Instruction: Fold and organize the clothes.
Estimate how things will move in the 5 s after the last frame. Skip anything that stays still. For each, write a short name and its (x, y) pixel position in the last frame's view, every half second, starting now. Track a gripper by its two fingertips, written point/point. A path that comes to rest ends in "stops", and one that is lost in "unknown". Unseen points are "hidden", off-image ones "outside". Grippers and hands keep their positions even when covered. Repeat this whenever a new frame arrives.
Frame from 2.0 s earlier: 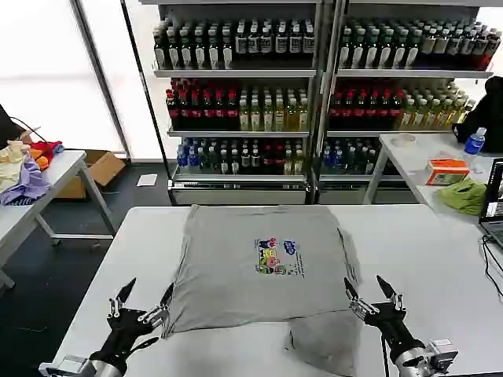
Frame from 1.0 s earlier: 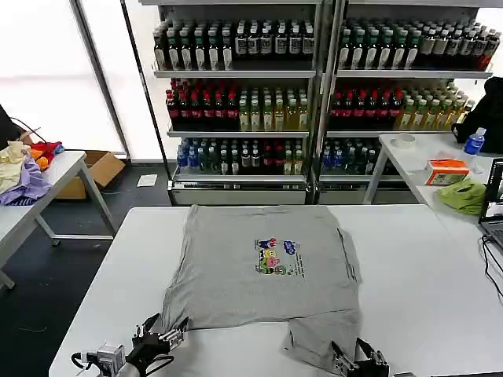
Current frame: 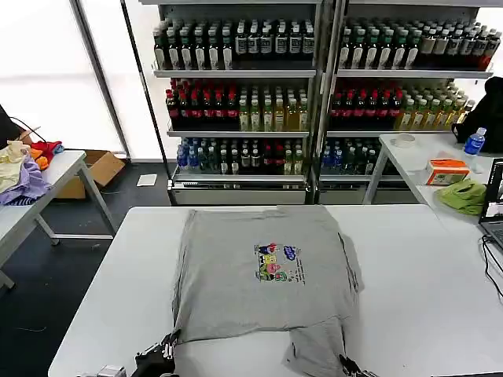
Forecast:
gray printed shirt: (270, 280) (268, 285) (267, 272) (266, 261) (266, 260) (266, 261) (266, 261) (266, 262) (262, 287) (259, 291) (257, 295)
robot's left gripper: (178, 335)/(179, 335) (167, 337)/(167, 337) (178, 299)/(178, 299) (166, 272)/(191, 272) (153, 272)/(178, 271) (168, 296)/(185, 295) (178, 295)/(179, 295) (171, 297)/(171, 297) (155, 329)/(155, 329) (121, 338)/(152, 336) (104, 286)/(134, 287)
robot's right gripper: (342, 359)/(342, 359) (343, 336)/(343, 336) (346, 276)/(346, 276) (318, 258)/(345, 256) (323, 261)/(349, 258) (346, 285)/(346, 285) (342, 291)/(342, 291) (342, 298)/(342, 298) (346, 330)/(346, 330) (339, 324)/(370, 320) (344, 263)/(371, 259)

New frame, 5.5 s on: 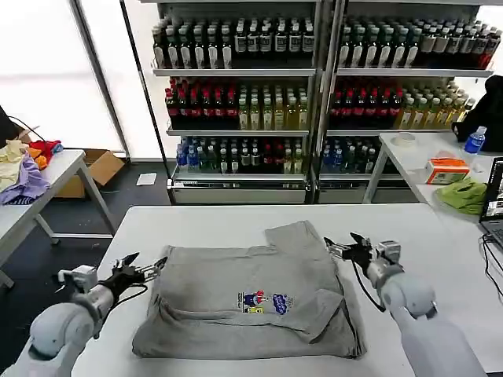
gray printed shirt: (255, 299) (255, 299) (255, 299) (255, 299) (255, 297) (253, 303) (252, 315) (253, 322) (254, 322) (256, 322) (258, 322)
robot's left gripper: (149, 250)/(172, 254) (169, 249)/(189, 253) (176, 253)/(177, 253) (181, 253)/(181, 253) (172, 239)/(172, 240) (161, 251)/(161, 252) (135, 287)/(164, 296) (111, 305)/(142, 314) (119, 304)/(152, 304) (156, 318)/(156, 318) (170, 322)/(170, 322)
robot's right gripper: (317, 229)/(339, 224) (306, 225)/(306, 225) (298, 228)/(298, 228) (297, 226)/(297, 226) (305, 213)/(305, 213) (317, 232)/(317, 232) (324, 281)/(332, 281) (337, 289)/(366, 285) (368, 274)/(399, 271) (367, 278)/(397, 274) (364, 279)/(394, 275)

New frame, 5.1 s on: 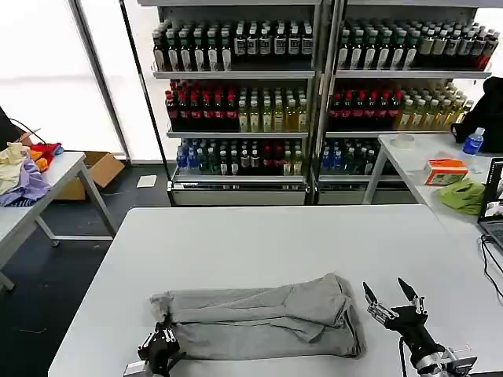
gray printed shirt: (259, 322) (213, 324) (149, 318) (186, 317) (195, 322) (197, 323) (197, 323) (189, 321) (169, 316) (149, 312) (143, 309)
robot's left gripper: (170, 322)/(171, 322) (114, 313)/(114, 312) (51, 284)/(51, 284) (175, 280)/(176, 280) (225, 306)/(253, 308) (178, 273)/(206, 271) (136, 292)/(166, 288) (164, 308)/(169, 307) (167, 309)/(168, 309) (109, 288)/(110, 288) (72, 259)/(72, 259)
robot's right gripper: (364, 279)/(394, 275) (361, 276)/(391, 272) (363, 276)/(393, 273) (366, 280)/(397, 277) (366, 278)/(397, 276) (360, 281)/(390, 278) (357, 276)/(387, 273) (356, 270)/(386, 267) (358, 270)/(389, 267) stops

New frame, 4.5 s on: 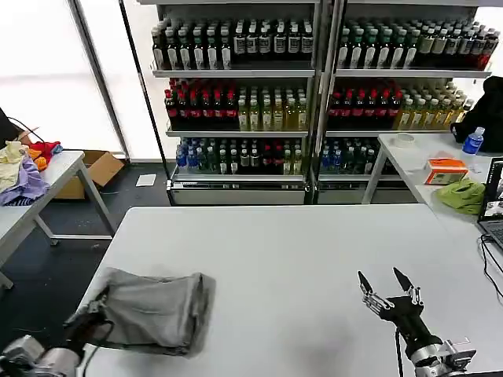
gray printed shirt: (149, 312) (143, 309) (152, 305) (216, 301) (229, 299) (230, 300) (244, 303) (287, 309) (297, 309) stops
robot's left gripper: (109, 288)/(110, 288) (72, 259)/(72, 259) (185, 283)/(185, 283) (255, 275)/(277, 264) (235, 257)/(258, 248) (177, 257)/(200, 247) (164, 260)/(187, 250) (163, 260)/(186, 250) (159, 259)/(185, 253) (156, 261)/(184, 258) (159, 265)/(189, 267)
robot's right gripper: (359, 268)/(389, 265) (361, 269)/(392, 267) (354, 270)/(384, 267) (331, 289)/(361, 286) (287, 296)/(313, 293) (265, 287)/(265, 287) (282, 293)/(282, 293) (317, 302)/(342, 302) (365, 286)/(393, 286) (401, 268)/(434, 269) (395, 266)/(427, 265)

